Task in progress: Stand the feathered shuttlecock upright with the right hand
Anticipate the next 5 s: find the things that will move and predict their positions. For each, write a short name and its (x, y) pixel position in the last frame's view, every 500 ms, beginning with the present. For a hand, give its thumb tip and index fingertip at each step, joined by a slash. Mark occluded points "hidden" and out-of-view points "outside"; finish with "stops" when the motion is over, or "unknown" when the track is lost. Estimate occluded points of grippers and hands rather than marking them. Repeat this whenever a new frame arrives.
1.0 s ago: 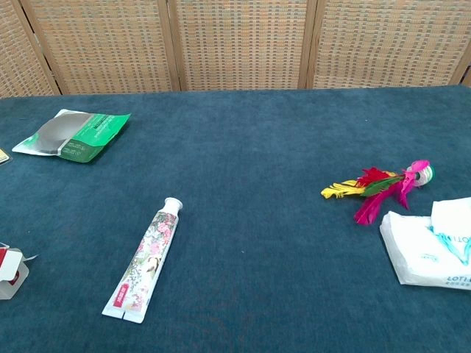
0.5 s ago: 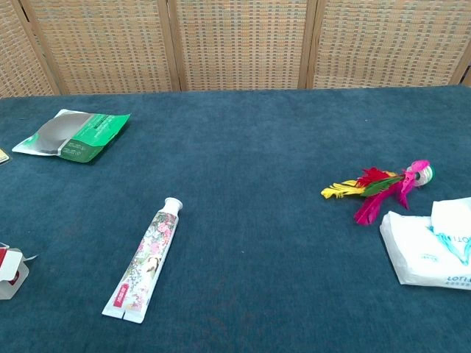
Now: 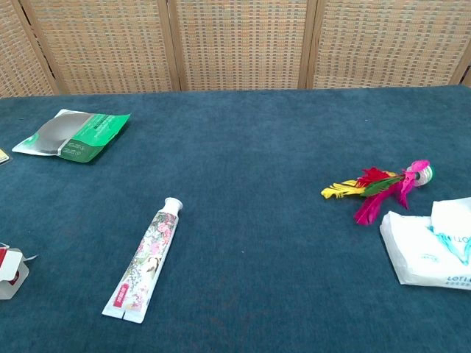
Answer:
colorful feathered shuttlecock: (384, 187) (384, 187) (384, 187) (384, 187) (384, 187) (384, 187) (384, 185) (384, 183) (384, 181) (383, 180) (372, 180)
right robot hand: outside (448, 199)/(408, 124) (373, 197)/(345, 153) (366, 204)/(348, 173) (362, 200)/(352, 179) (357, 196)/(351, 181) (359, 187)/(355, 180) (367, 180)/(364, 174) (380, 172)/(378, 166) (376, 172)/(376, 168) (361, 174)/(362, 168)

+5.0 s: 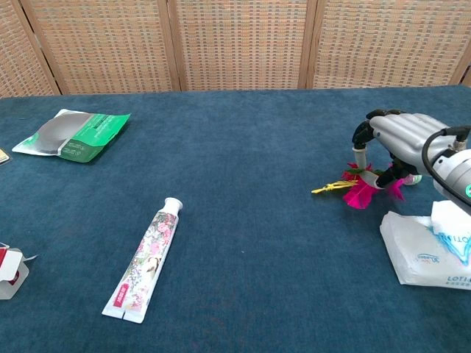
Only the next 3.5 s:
colorful feathered shuttlecock: (372, 180) (361, 158) (355, 121) (375, 134) (380, 132) (398, 129) (403, 129) (409, 129)
right robot hand: (361, 174)/(362, 168) (356, 142)/(358, 135) (375, 103)/(383, 88) (390, 113)/(397, 101) (398, 117)/(403, 110) (414, 105)/(408, 93) outside outside

